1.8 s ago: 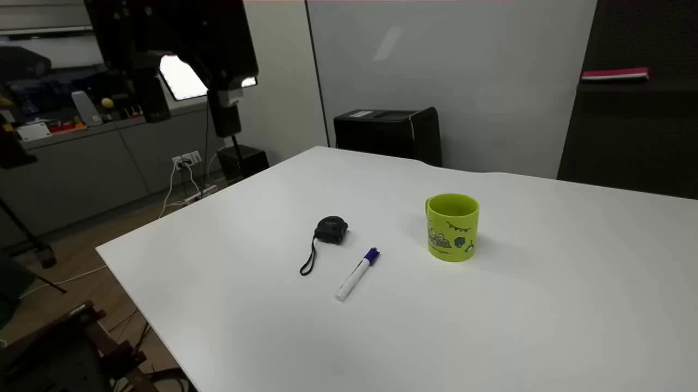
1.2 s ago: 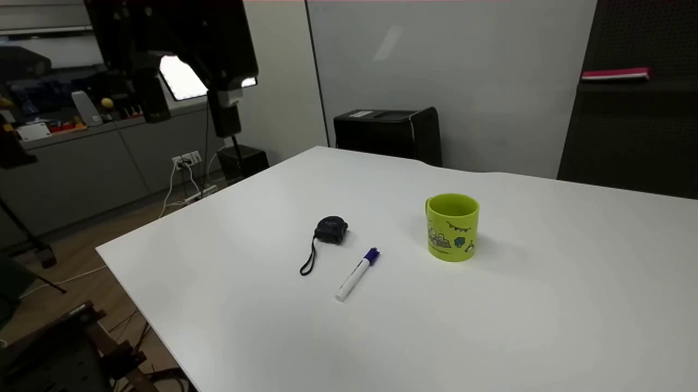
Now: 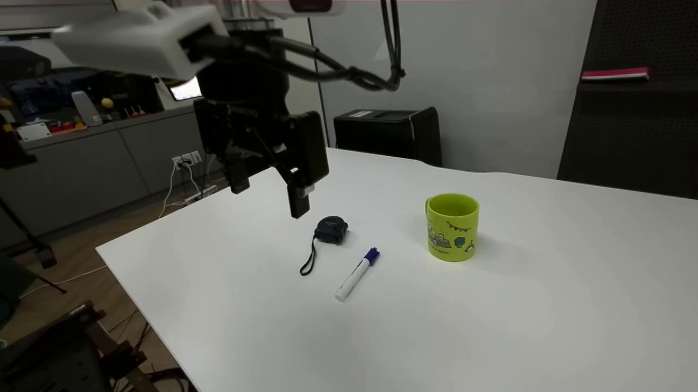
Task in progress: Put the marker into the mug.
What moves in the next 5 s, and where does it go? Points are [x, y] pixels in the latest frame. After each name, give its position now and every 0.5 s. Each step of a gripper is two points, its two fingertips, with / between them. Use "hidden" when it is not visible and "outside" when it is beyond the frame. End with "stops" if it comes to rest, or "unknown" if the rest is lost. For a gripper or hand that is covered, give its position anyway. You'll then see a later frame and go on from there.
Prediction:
gripper: [299, 210]/[244, 189] [342, 228]/[290, 208] [375, 222]/[322, 209] [395, 222]/[342, 212] [397, 223]/[343, 214] [396, 224]/[342, 214] [387, 231]/[335, 221] [366, 258]/[316, 248] [356, 283]/[310, 270] [371, 286]/[329, 273] [370, 284]/[341, 277]

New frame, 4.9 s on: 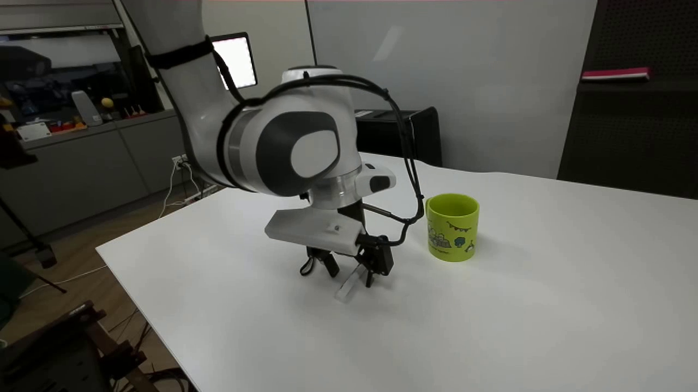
white marker with blue cap: [358, 273] [370, 264] [381, 255] [394, 243] [407, 224] [415, 203] [427, 193] [436, 192] [438, 194] [444, 189] [454, 178]
gripper: [371, 284]/[336, 276] [369, 281]/[357, 279] [383, 278]/[373, 277] [398, 254]/[389, 253] [411, 239]/[401, 238] [421, 215]/[410, 215] [430, 204]/[420, 204] [452, 198]/[441, 199] [455, 201]/[445, 202] [439, 198]/[428, 199] [449, 186]/[438, 186]

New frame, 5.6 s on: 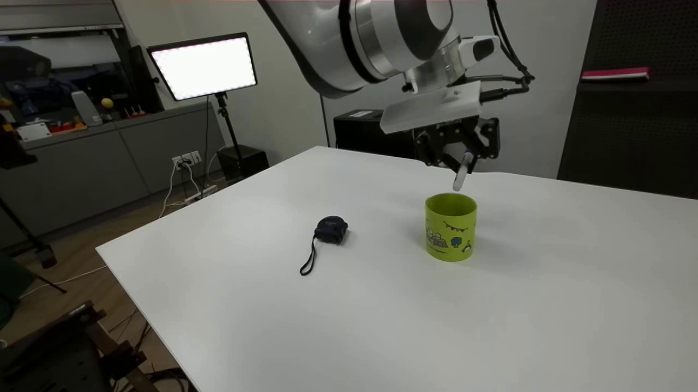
white marker with blue cap: [466, 166] [470, 168] [468, 169] [463, 174] [459, 179] [456, 173] [454, 168] [454, 187] [457, 195] [454, 203] [453, 203]
gripper: [472, 175]/[461, 175] [476, 179]/[465, 179] [474, 178]/[464, 179] [468, 185]/[458, 185] [466, 185]/[456, 185] [468, 182]/[458, 181] [461, 171]/[451, 172] [463, 193]/[453, 193] [470, 198]/[455, 196] [481, 203]/[444, 200] [485, 186]/[437, 188]

